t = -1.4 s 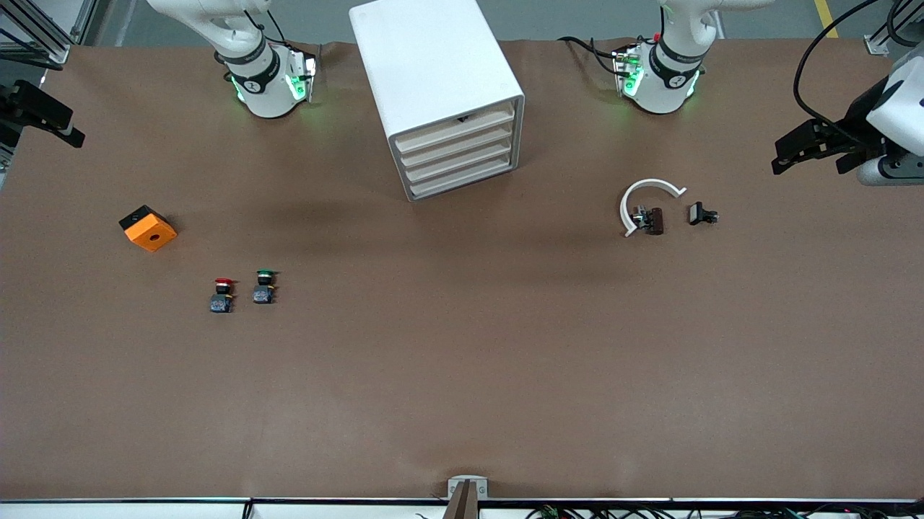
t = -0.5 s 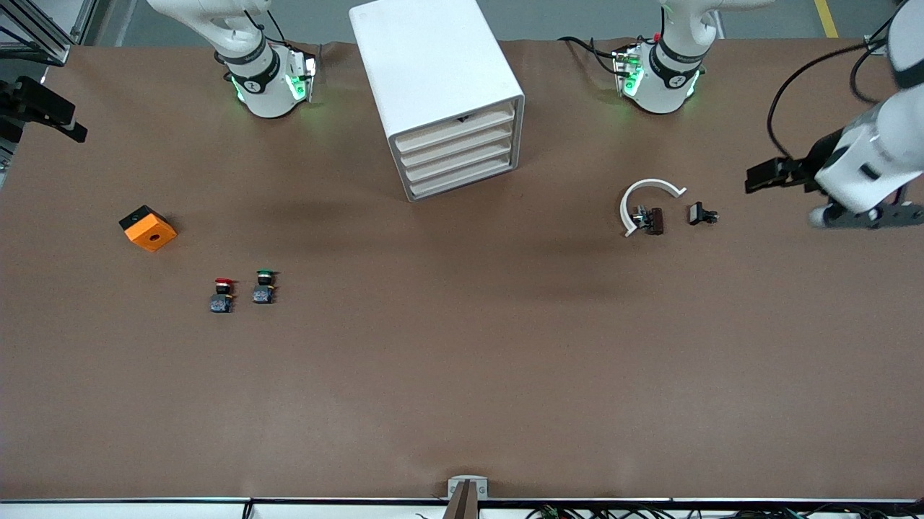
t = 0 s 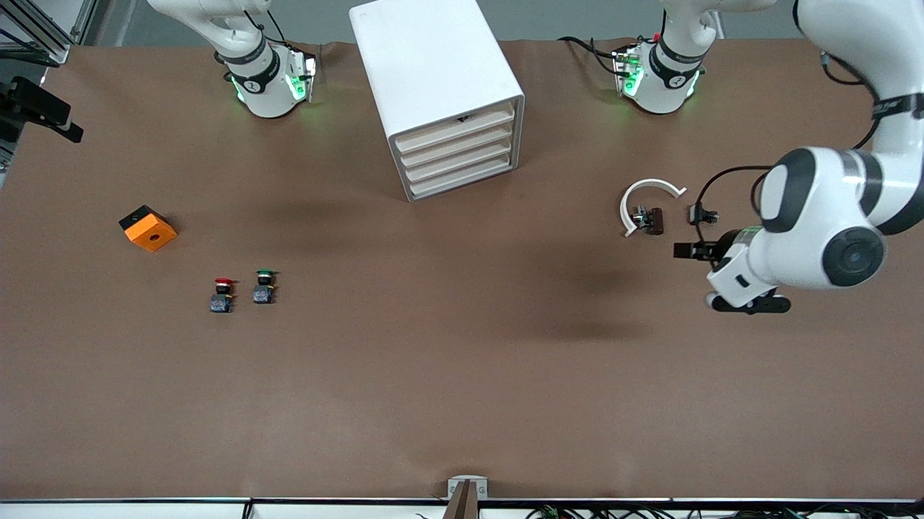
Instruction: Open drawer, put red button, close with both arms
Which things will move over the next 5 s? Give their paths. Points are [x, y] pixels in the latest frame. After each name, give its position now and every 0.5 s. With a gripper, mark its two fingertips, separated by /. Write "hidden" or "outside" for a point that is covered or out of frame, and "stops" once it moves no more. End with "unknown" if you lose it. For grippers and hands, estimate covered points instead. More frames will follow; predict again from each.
robot's left gripper: [681, 249]/[726, 249] [632, 267]/[673, 257] [568, 267]/[598, 238] [538, 244]/[554, 207] [519, 215]/[528, 180] [516, 193]/[521, 167] [509, 168]/[512, 155] [503, 162]/[505, 149] [495, 154]/[497, 141] [485, 143]/[487, 130] [481, 135]/[483, 123]
robot's right gripper: [19, 137]/[80, 138] [69, 202]/[122, 204] [75, 233]/[126, 235] [126, 269]/[171, 273] [165, 283]/[205, 286] [179, 296]/[217, 298] [191, 303]/[227, 305] [196, 304]/[231, 306] [208, 306]/[224, 307] stops

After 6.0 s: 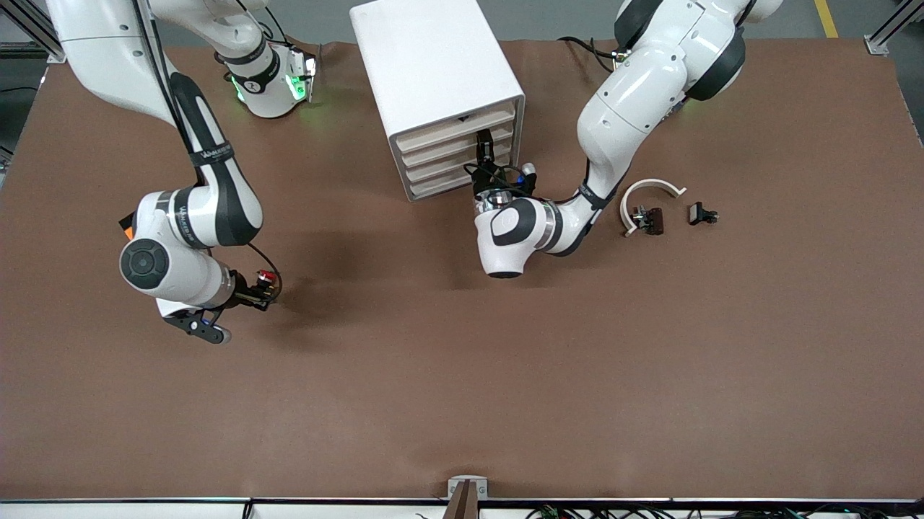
red push button: [261, 290] [293, 287] [323, 284] [380, 263] [440, 209] [501, 150] [498, 159] [496, 169] stops
white cabinet drawer: [439, 107] [443, 115] [451, 132] [461, 155] [465, 165] [469, 173] stops
robot's left gripper: [479, 124]/[479, 122] [482, 130]/[482, 129] [492, 150]/[492, 148] [502, 178]/[502, 174] [509, 195]/[509, 189] [511, 198]/[511, 192] [514, 212]/[515, 190] [511, 214]/[517, 189] [523, 225]/[533, 198] [538, 234]/[555, 201] [534, 253]/[559, 220]
robot's right gripper: [248, 296]/[263, 302] [279, 293]/[294, 301] [308, 290]/[322, 299] [362, 270]/[376, 281] [442, 211]/[457, 224] [486, 156]/[500, 167] [481, 158]/[496, 169] [483, 173]/[498, 183] [482, 176]/[496, 186] [475, 171]/[506, 191] [450, 193]/[489, 213]

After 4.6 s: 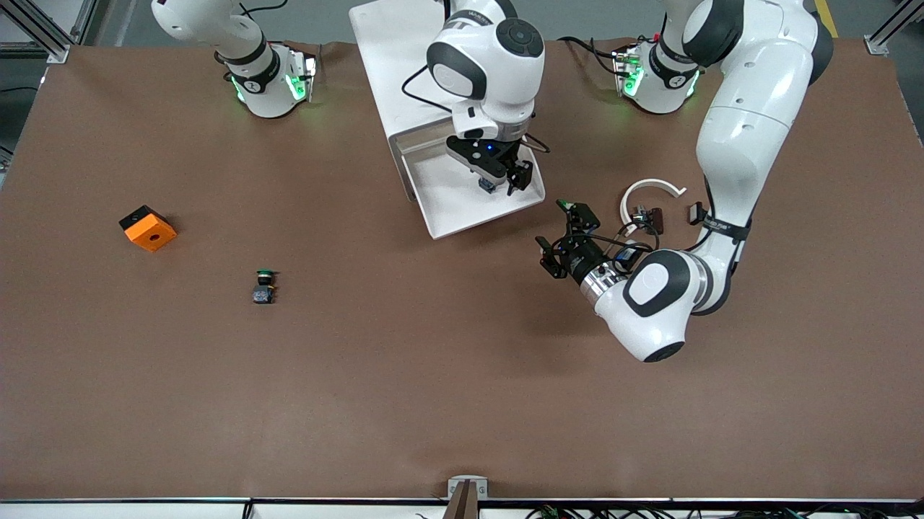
white cabinet drawer: [469, 173] [469, 173] [469, 173] [469, 173] [469, 173] [469, 173] [469, 173] [469, 173] [465, 164] [456, 144] [447, 124]
robot's left gripper: [539, 234]/[558, 201] [532, 257]/[558, 224] [531, 286]/[558, 256] [517, 298]/[550, 272] [505, 291]/[542, 272] [493, 282]/[531, 266] [478, 269]/[516, 255] [463, 250]/[501, 236] [457, 226]/[493, 212] [443, 200]/[478, 185] [435, 183]/[469, 166]
robot's right gripper: [475, 171]/[508, 193] [444, 196]/[483, 216] [361, 216]/[408, 232] [202, 219]/[257, 225] [91, 204]/[147, 204] [73, 196]/[129, 199] [64, 194]/[120, 195] [51, 193]/[107, 195] [6, 174]/[66, 179] outside/[51, 155] outside/[54, 145]

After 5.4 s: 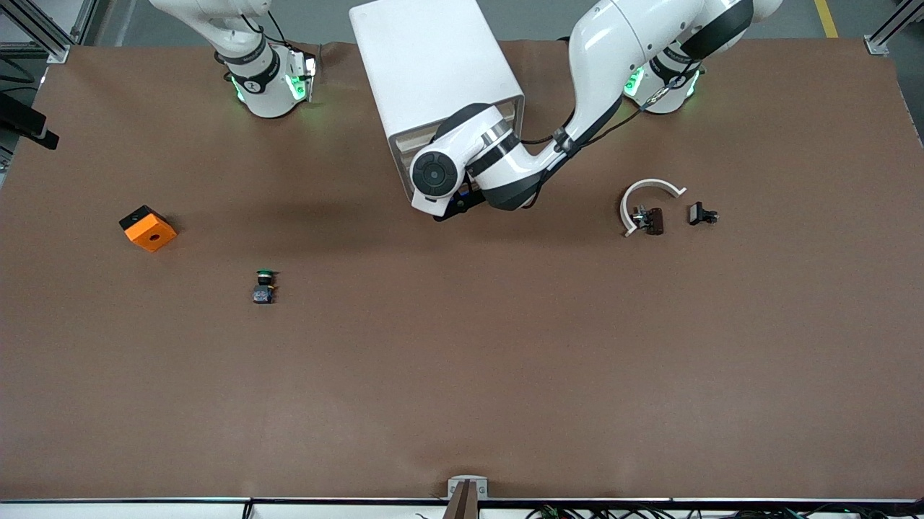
robot's left gripper: [429, 169]/[463, 152] [427, 165]/[461, 147] [442, 189]/[476, 170] [486, 246]/[523, 225] [593, 269]/[637, 252] [675, 248]/[724, 238] [731, 206]/[786, 204] [760, 178]/[814, 180] [778, 169]/[836, 171] [797, 188]/[859, 189] [795, 184]/[856, 185]

